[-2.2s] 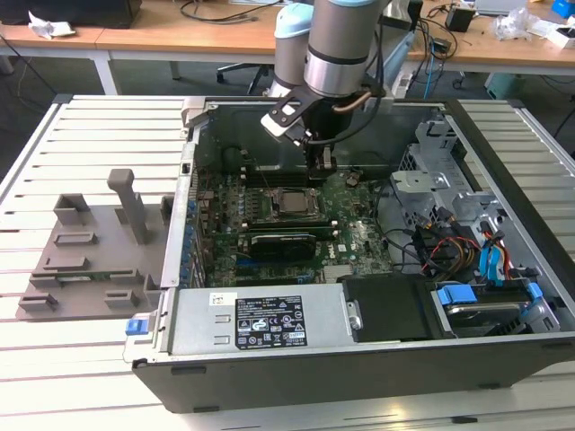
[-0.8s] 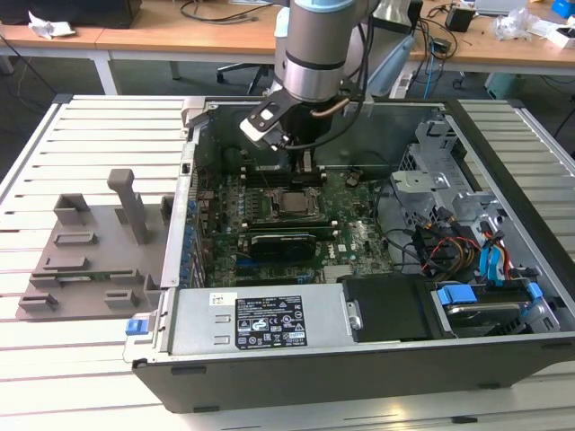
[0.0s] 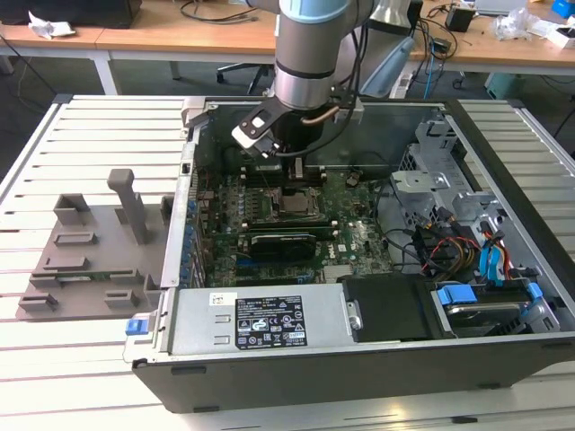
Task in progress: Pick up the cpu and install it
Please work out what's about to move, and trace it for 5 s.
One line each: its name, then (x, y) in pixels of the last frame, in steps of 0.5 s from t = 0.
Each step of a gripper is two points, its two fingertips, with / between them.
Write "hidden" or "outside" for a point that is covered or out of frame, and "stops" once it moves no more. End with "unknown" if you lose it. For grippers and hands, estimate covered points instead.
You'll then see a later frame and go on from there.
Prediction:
gripper: (287, 195)/(287, 195) (284, 198)/(284, 198) (282, 201)/(282, 201) (281, 202)/(281, 202) (281, 202)/(281, 202) (284, 202)/(284, 202) (286, 200)/(286, 199) (287, 195)/(287, 195) (287, 189)/(287, 189) (289, 173)/(289, 173) (289, 169)/(289, 169)

